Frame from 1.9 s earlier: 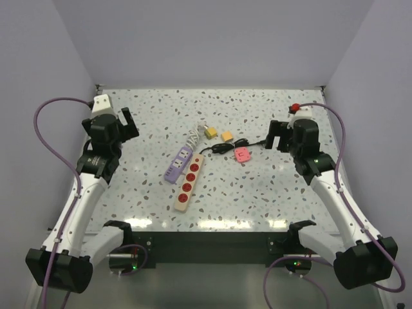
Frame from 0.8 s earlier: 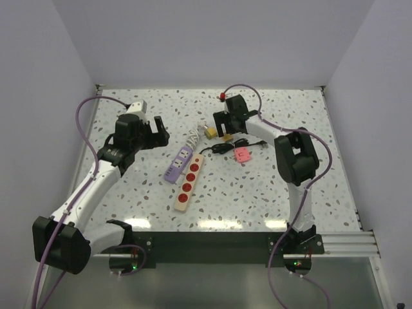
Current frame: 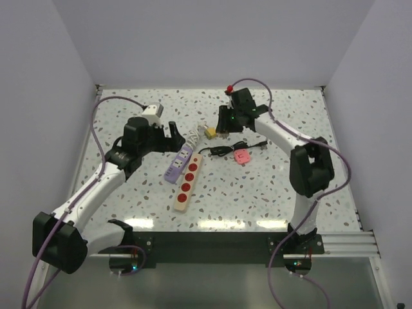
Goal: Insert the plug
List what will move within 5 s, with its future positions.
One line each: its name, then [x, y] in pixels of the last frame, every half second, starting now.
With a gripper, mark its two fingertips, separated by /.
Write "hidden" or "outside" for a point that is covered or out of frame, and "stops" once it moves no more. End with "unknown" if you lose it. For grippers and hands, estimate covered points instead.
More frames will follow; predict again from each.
orange plug adapter: [223, 132] [221, 140] hidden hidden [220, 144] [220, 144] [220, 146] [218, 148] [224, 139] [236, 129] [238, 131]
robot's left gripper: [165, 138]/[185, 140] [193, 137]/[211, 141] [206, 139]/[223, 143] [216, 140]/[225, 142] [219, 144]/[221, 145] [216, 148]/[219, 150] [217, 150]/[219, 152] [216, 152]/[218, 154] [202, 148]/[217, 158] [161, 146]/[180, 151] [164, 157]/[182, 164]
robot's right gripper: [218, 131]/[226, 130] [216, 137]/[224, 140] [214, 136]/[222, 140] [214, 132]/[222, 136] [216, 135]/[223, 139] [213, 142]/[226, 147] [218, 136]/[228, 142] [215, 140]/[221, 145] [220, 133]/[226, 137] [234, 122]/[240, 126] [235, 123]/[241, 128]

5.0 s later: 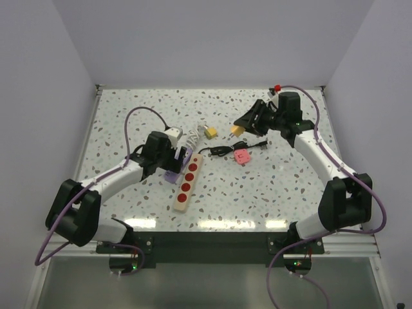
orange plug adapter: [238, 131] [239, 133] [239, 138] [234, 145] [223, 151] [214, 153] [207, 155] [205, 158] hidden hidden hidden
yellow plug adapter: [210, 133] [210, 133] [212, 132] hidden hidden hidden hidden hidden hidden hidden [241, 144]
purple power strip: [178, 164] [178, 164] [188, 163] [201, 165] [200, 165] [199, 167] stops
beige power strip with red sockets: [188, 182] [188, 182] [192, 185] [197, 189] stops
pink plug adapter: [241, 156] [241, 156] [244, 158] [249, 163] [249, 164] [249, 164] [249, 165] [249, 165] hidden hidden hidden
robot's left gripper: [165, 158]/[182, 164] [167, 165]/[182, 171] [184, 164]/[193, 170] [193, 166]/[201, 174] [185, 167]/[196, 175] [173, 166]/[186, 169] [172, 170]/[185, 171] [172, 170]/[185, 171] [173, 169]/[186, 171] [174, 171]/[187, 173] [175, 174]/[187, 175]
robot's right gripper: [236, 123]/[241, 128] [237, 125]/[243, 129] [240, 130]/[247, 134] [232, 139]/[240, 139] [218, 147]/[226, 144] [204, 151]/[211, 146] [203, 150]/[210, 145] [201, 153]/[207, 148] [204, 156]/[211, 150] [204, 153]/[211, 148] [202, 153]/[209, 147]

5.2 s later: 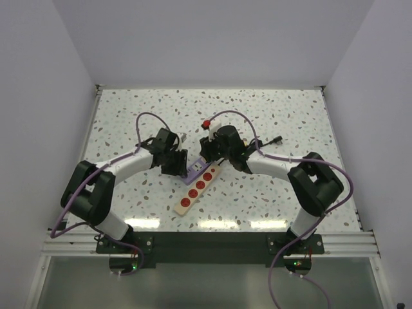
robot's right gripper: [201, 152]/[209, 147] [205, 157]/[212, 152] [204, 158]/[212, 153] [203, 159]/[211, 153] [202, 159]/[210, 154] [202, 160]/[210, 155] [202, 161]/[210, 155] [202, 164]/[211, 158] [202, 164]/[211, 159] [202, 166]/[211, 162] [202, 169]/[211, 165]

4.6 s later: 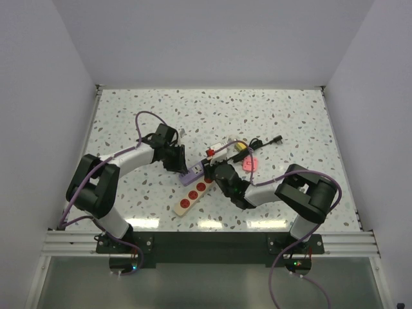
robot's right gripper: [202, 167]/[211, 163] [202, 169]/[211, 165] [200, 168]/[209, 163] [199, 174]/[215, 165] [211, 146]/[233, 141] [205, 162]/[224, 154] [201, 167]/[219, 159] [202, 169]/[218, 161] [204, 168]/[217, 161] [202, 165]/[214, 159] [205, 165]/[213, 161]

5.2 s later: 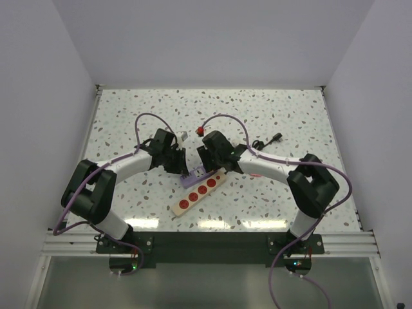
purple power strip: [199, 175] [199, 175] [199, 176] [199, 176] [199, 177] [199, 177] [199, 177] [198, 167] [198, 163] stops
robot's left gripper: [185, 173]/[188, 173] [185, 173]/[188, 174] [186, 174]/[188, 174] [186, 174]/[188, 174] [186, 174]/[188, 174] [187, 174]/[189, 174] [184, 173]/[189, 173] [179, 170]/[187, 171] [176, 172]/[184, 173] stops
robot's right gripper: [205, 166]/[213, 162] [204, 167]/[213, 163] [205, 169]/[214, 165] [206, 170]/[215, 166] [206, 170]/[215, 167] [206, 172]/[216, 169] [205, 171]/[215, 168] [199, 157]/[209, 154] [200, 158]/[210, 155] [200, 159]/[210, 156] [200, 161]/[215, 156]

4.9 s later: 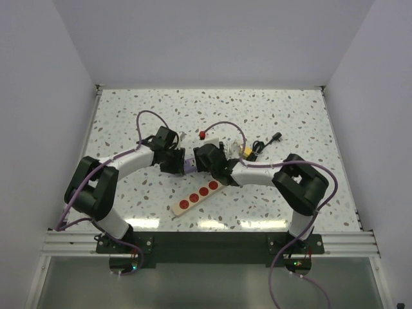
yellow plug adapter: [246, 152] [245, 151] [245, 153] [244, 152] [244, 152] [244, 152] [244, 151] [249, 140] [267, 115] [270, 112] [270, 112]
robot's left gripper: [175, 172]/[184, 173] [176, 171]/[184, 171] [177, 169]/[185, 170] [177, 168]/[185, 169] [178, 168]/[186, 169] [177, 171]/[185, 172] [177, 171]/[185, 172] [178, 169]/[186, 170] [180, 168]/[188, 170] [178, 166]/[187, 167] [178, 161]/[187, 163]
robot's right gripper: [200, 161]/[215, 157] [200, 158]/[220, 153] [220, 141]/[242, 138] [236, 150]/[255, 150] [235, 150]/[250, 152] [238, 150]/[252, 153] [239, 150]/[252, 153] [244, 141]/[244, 141] [244, 149]/[248, 149] [250, 109]/[269, 112] [258, 116]/[275, 116]

